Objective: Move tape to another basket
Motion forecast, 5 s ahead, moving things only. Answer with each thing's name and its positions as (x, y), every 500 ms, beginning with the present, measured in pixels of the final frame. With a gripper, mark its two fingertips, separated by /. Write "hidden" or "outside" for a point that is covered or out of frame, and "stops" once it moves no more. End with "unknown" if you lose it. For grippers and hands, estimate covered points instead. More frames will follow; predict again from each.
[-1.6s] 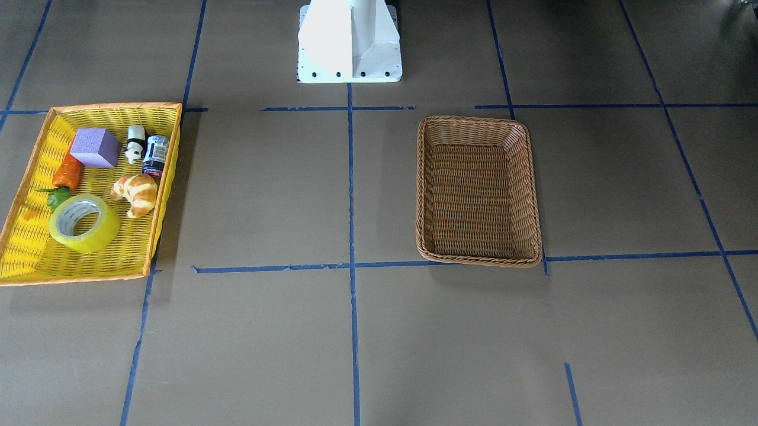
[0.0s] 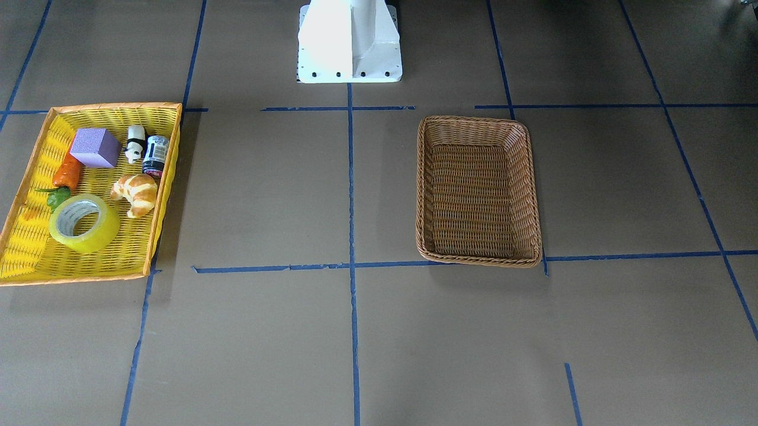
yellow tape roll: (84, 224) (84, 224) (84, 224) (84, 224) (85, 224) (86, 224) (95, 215) (129, 193) (190, 153) (265, 101) (335, 51)
robot's left gripper: outside outside outside outside outside outside outside outside outside/(742, 110) (696, 127)/(670, 103) (577, 116)/(542, 93)
robot's right gripper: outside outside (33, 171)/outside (61, 196)/(14, 205) (81, 210)/(39, 220) (80, 215)/(51, 221) (72, 218)/(63, 220) (99, 199)/(90, 201) (186, 152)/(179, 153) (296, 100)/(290, 104) (320, 63)/(316, 67)

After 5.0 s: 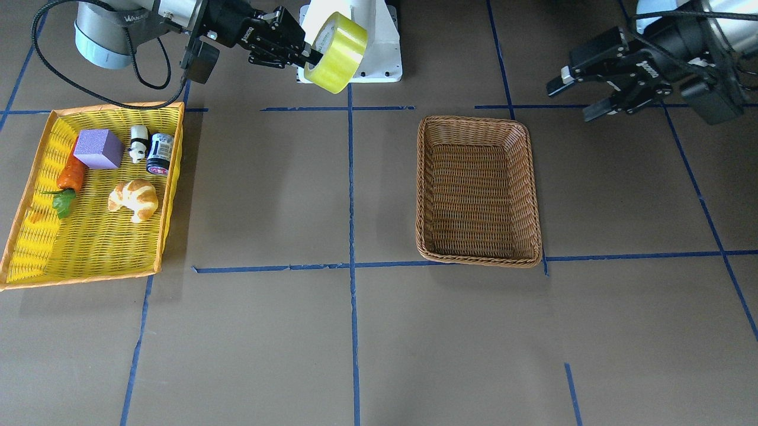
yellow tape roll: (335, 52) (334, 35) (333, 18) (331, 1) (328, 0) hidden hidden hidden hidden hidden hidden
robot's left gripper: (584, 116)/(550, 93) (495, 115)/(460, 88) (465, 74)/(442, 38) (424, 10)/outside outside outside outside outside outside outside outside
robot's right gripper: (320, 64)/(315, 69) (323, 47)/(319, 52) (323, 24)/(320, 30) outside/(321, 6) outside outside outside outside outside stops

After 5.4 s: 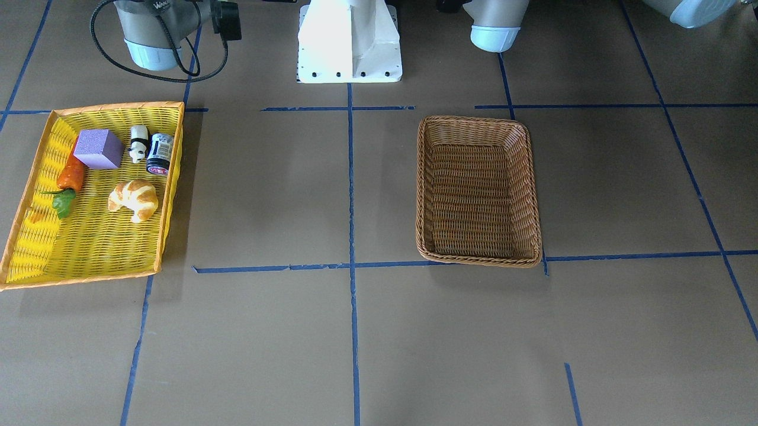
yellow tape roll: hidden hidden (373, 6) (399, 47) (435, 103) (452, 133) (463, 155) (474, 177) (475, 186) stops
robot's left gripper: outside outside outside (365, 65)/(365, 65) (402, 112)/(402, 112) (452, 144)/(452, 144) (468, 179)/(468, 179) (460, 185)/(460, 185) (455, 188)/(455, 188) (455, 186)/(450, 187) (465, 182)/(442, 184)
robot's right gripper: outside outside outside/(274, 29) (222, 64)/(214, 89) (170, 103)/(158, 123) (137, 130)/(117, 145) (130, 132)/(108, 146) stops

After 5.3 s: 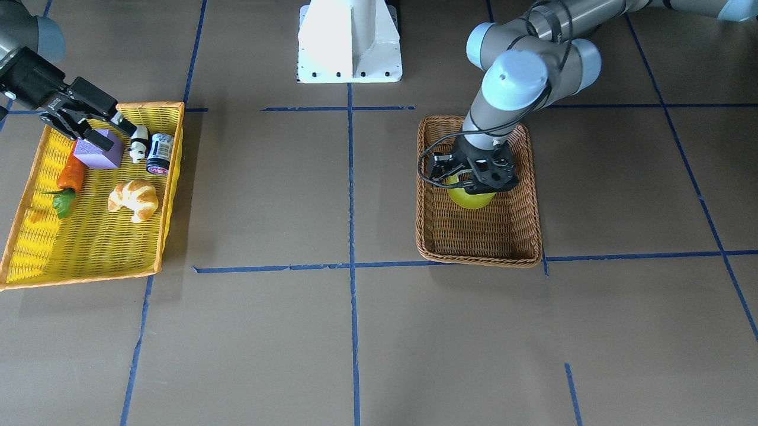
robot's left gripper: (492, 176)/(450, 178) (594, 173)/(543, 165) (756, 189)/(701, 174) outside outside outside outside outside outside stops
robot's right gripper: (129, 138)/(105, 151) (75, 156)/(37, 171) outside outside outside outside outside outside outside outside outside

